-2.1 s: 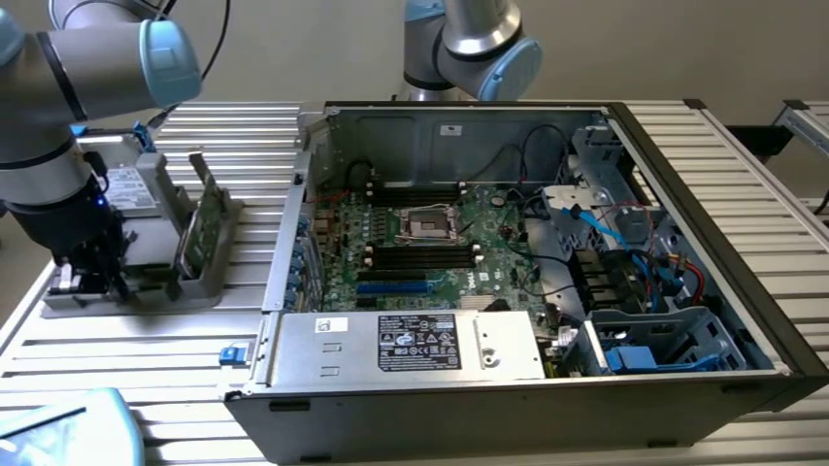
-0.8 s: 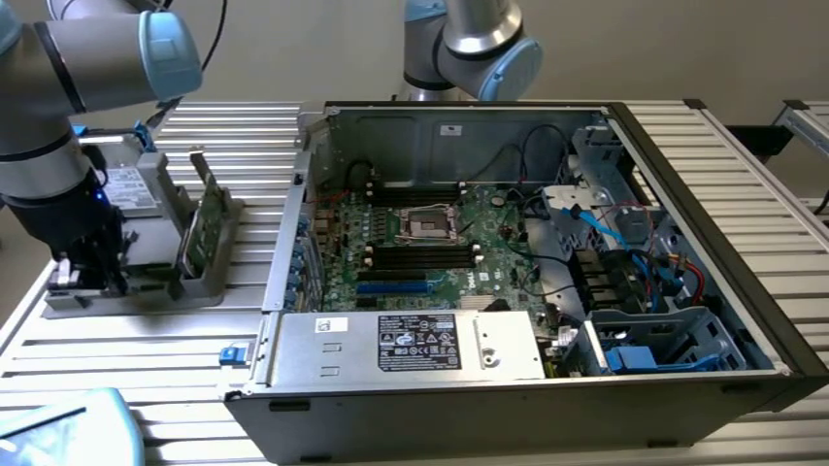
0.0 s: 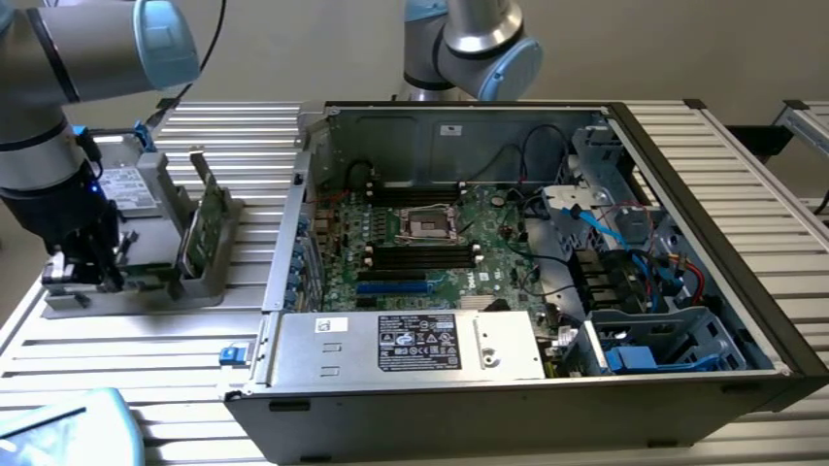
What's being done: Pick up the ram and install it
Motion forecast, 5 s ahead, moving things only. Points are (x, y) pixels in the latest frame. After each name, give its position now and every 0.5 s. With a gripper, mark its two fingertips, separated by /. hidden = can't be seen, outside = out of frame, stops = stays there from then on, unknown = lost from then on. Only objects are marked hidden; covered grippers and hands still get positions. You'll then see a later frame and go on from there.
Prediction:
green RAM stick: (100, 282) (96, 276) (92, 270) (91, 262) (92, 252) (93, 242) (100, 232) (106, 223) (115, 215) (127, 208) (140, 202)
gripper: (113, 285)/(112, 288) (110, 281)/(109, 284) (104, 273)/(103, 275) (100, 262)/(98, 265) (102, 252)/(101, 255) (107, 243)/(106, 246) (113, 233)/(112, 236) (119, 224)/(118, 226) (128, 215)/(126, 218) (139, 209)/(138, 211) (152, 202)/(151, 204)

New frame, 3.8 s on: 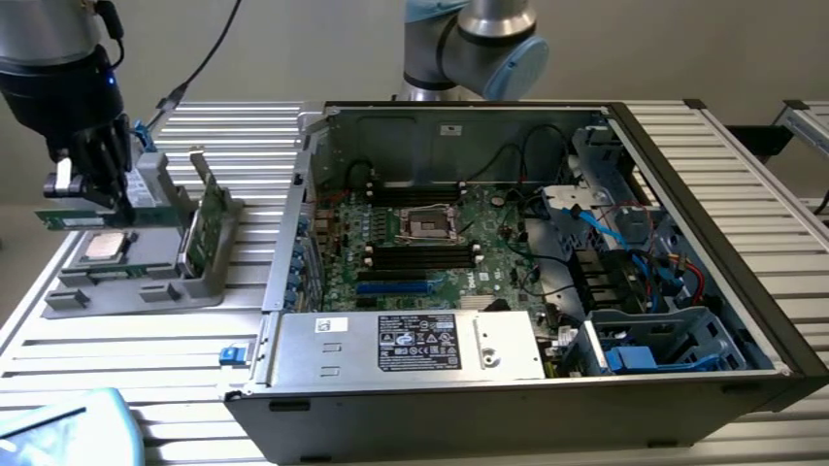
green RAM stick: (110, 217) (122, 211) (135, 205) (147, 198) (160, 192) (174, 186) (190, 180) (209, 174) (230, 168) (251, 163) (273, 158)
gripper: (124, 218)/(123, 221) (134, 211)/(133, 214) (147, 205)/(146, 207) (160, 197)/(159, 200) (175, 191)/(174, 193) (191, 185)/(190, 188) (208, 179)/(208, 182) (226, 173)/(226, 176) (245, 168)/(245, 171) (266, 163)/(266, 165) (288, 158)/(289, 161)

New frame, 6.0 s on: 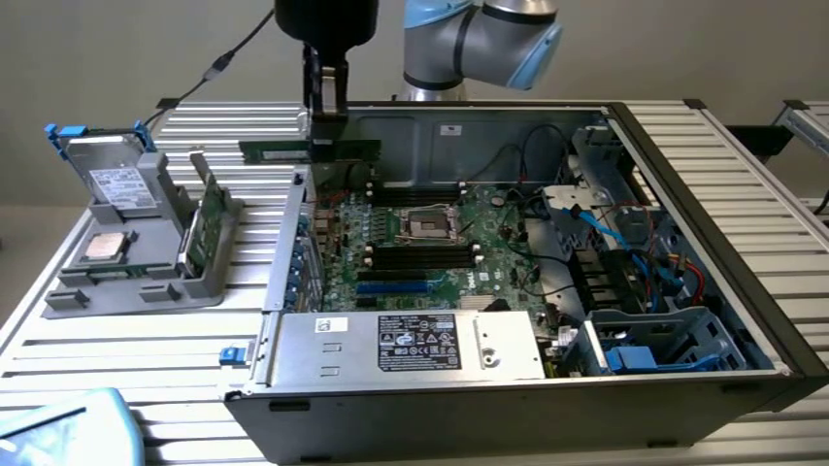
green RAM stick: (311, 151) (323, 151) (335, 150) (346, 150) (358, 150) (369, 150) (374, 150) (377, 150) (380, 149) (382, 149) (387, 149)
gripper: (324, 151)/(325, 154) (337, 150)/(337, 152) (348, 150)/(348, 153) (359, 150)/(360, 153) (375, 150)/(376, 153) (383, 150)/(384, 152) (385, 150)/(386, 152) (387, 149)/(388, 152) (391, 149)/(392, 152) stops

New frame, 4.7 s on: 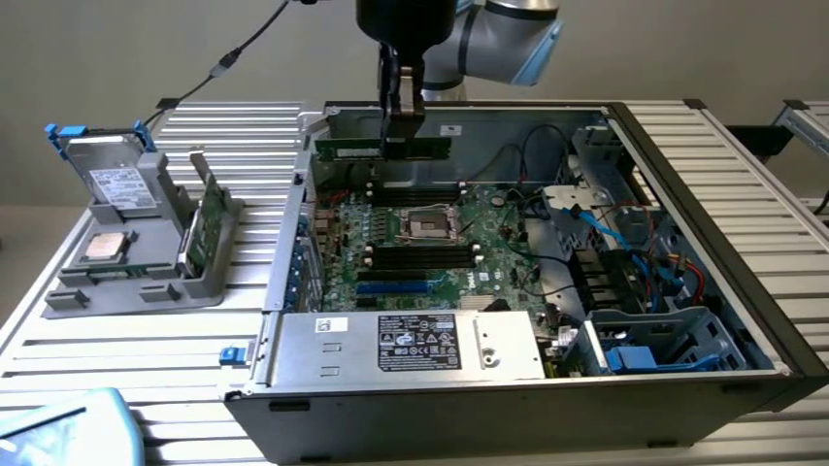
green RAM stick: (383, 149) (389, 149) (394, 149) (401, 150) (410, 154) (418, 158) (427, 162) (429, 168) (430, 175) (430, 181) (431, 188)
gripper: (394, 149)/(394, 152) (396, 149)/(396, 151) (402, 148)/(403, 151) (410, 148)/(411, 151) (419, 148)/(420, 151) (430, 154)/(431, 156) (437, 160)/(438, 163) (438, 167)/(439, 170) (438, 174)/(439, 177) (438, 180)/(439, 183) (439, 186)/(440, 189)

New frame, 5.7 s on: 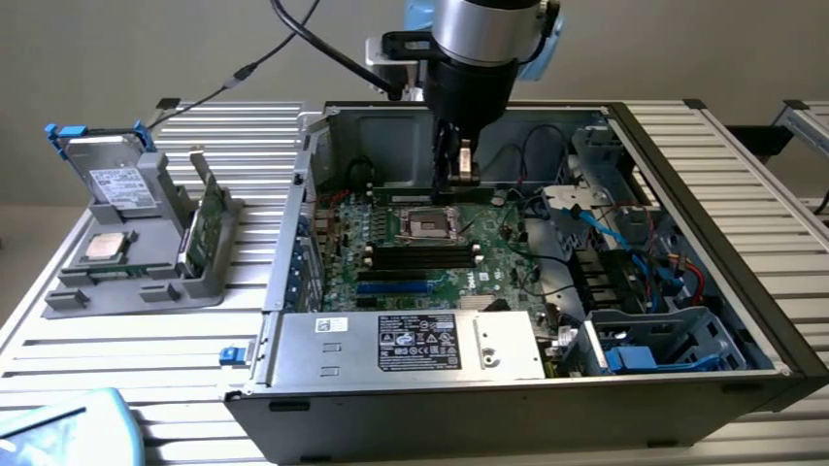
green RAM stick: (433, 197) (433, 202) (433, 208) (433, 214) (433, 220) (432, 225) (431, 230) (429, 233) (428, 236) (426, 239) (425, 242)
gripper: (441, 195)/(441, 198) (441, 201)/(442, 204) (441, 206)/(442, 209) (441, 212)/(442, 215) (440, 218)/(441, 220) (440, 223)/(440, 226) (438, 227)/(439, 230) (437, 231)/(437, 233) (435, 234)/(436, 236) stops

